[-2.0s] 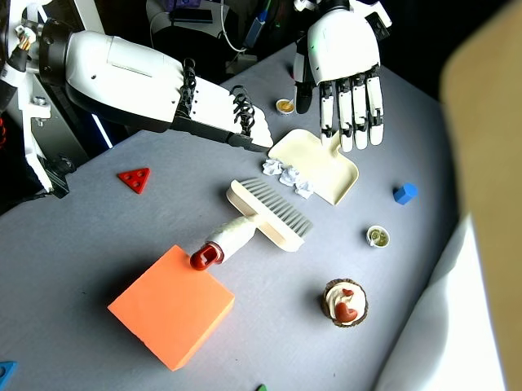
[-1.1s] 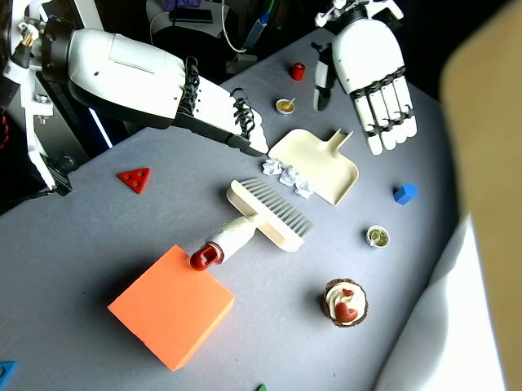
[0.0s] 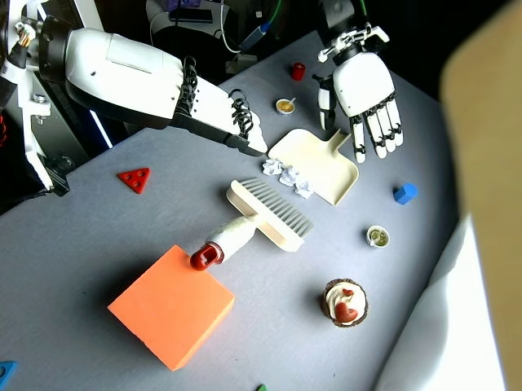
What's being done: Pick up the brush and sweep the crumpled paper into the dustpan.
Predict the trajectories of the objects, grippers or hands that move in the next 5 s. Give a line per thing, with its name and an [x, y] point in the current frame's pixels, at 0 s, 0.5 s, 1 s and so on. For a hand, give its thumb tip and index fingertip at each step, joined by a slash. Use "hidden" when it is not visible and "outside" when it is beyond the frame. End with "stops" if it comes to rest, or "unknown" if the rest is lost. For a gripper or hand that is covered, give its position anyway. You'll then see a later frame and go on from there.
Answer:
cream dustpan: [316, 165] [316, 165] [316, 165] [305, 156] [310, 163] [314, 168] [316, 172] [318, 175] [320, 177] stops
left robot hand: [151, 121]/[261, 143] [150, 121]/[259, 144] [151, 119]/[260, 142] [150, 116]/[262, 137] [158, 143]/[259, 147] [165, 169]/[260, 163] [172, 192]/[264, 189] [186, 214]/[277, 215] [203, 235]/[296, 242] [210, 236]/[294, 249] [218, 236]/[291, 256]
right robot hand: [327, 128]/[360, 160] [322, 129]/[356, 159] [322, 132]/[352, 158] [328, 130]/[347, 147] [337, 134]/[355, 151] [343, 138]/[361, 155] [347, 141]/[365, 158] [349, 143]/[369, 160] stops

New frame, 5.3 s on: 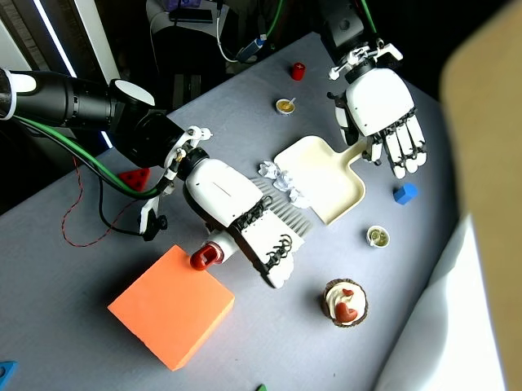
cream brush with red-tipped handle: [257, 220] [253, 215] [264, 213] [274, 204] [274, 181] [277, 163] [286, 161] [291, 161] [291, 161] [290, 162] [296, 157]
left robot hand: [222, 237]/[290, 261] [223, 239]/[256, 253] [242, 250]/[270, 249] [258, 247]/[284, 236] [262, 220]/[285, 204] [268, 198]/[288, 178] [280, 197]/[299, 177] [285, 197]/[304, 178] [281, 200]/[300, 180] [277, 202]/[297, 183] [284, 200]/[304, 180]

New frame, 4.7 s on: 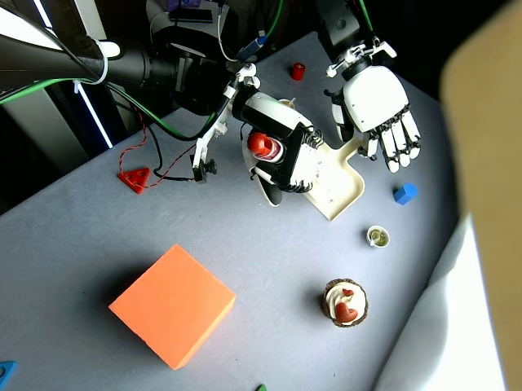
cream brush with red-tipped handle: [290, 162] [300, 153] [316, 137] [310, 147] [310, 148] [306, 147] [311, 148] [317, 148] [298, 157] [272, 168] [247, 178]
left robot hand: [275, 203]/[295, 184] [290, 199]/[310, 178] [316, 173]/[333, 152] [310, 181]/[326, 161] [312, 181]/[329, 163] [301, 182]/[316, 165] [306, 186]/[324, 167] [311, 190]/[331, 169] [290, 202]/[312, 180] [262, 216]/[287, 192] [234, 231]/[261, 205]
right robot hand: [346, 141]/[367, 156] [345, 141]/[365, 156] [345, 141]/[365, 156] [345, 141]/[365, 156] [345, 141]/[365, 156] [345, 141]/[365, 156] [345, 141]/[367, 156] [346, 141]/[368, 156] [344, 142]/[370, 160] [342, 142]/[372, 165] [339, 143]/[374, 169]

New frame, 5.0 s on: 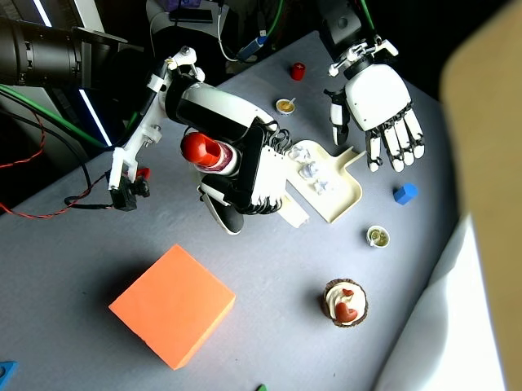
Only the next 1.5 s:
cream brush with red-tipped handle: [247, 178] [252, 186] [259, 208] [256, 211]
left robot hand: [234, 231]/[261, 205] [232, 221]/[299, 191] [232, 215]/[357, 171] [229, 212]/[359, 160]
right robot hand: [339, 143]/[374, 169] [345, 143]/[383, 168] [354, 138]/[397, 165] [357, 136]/[403, 162]

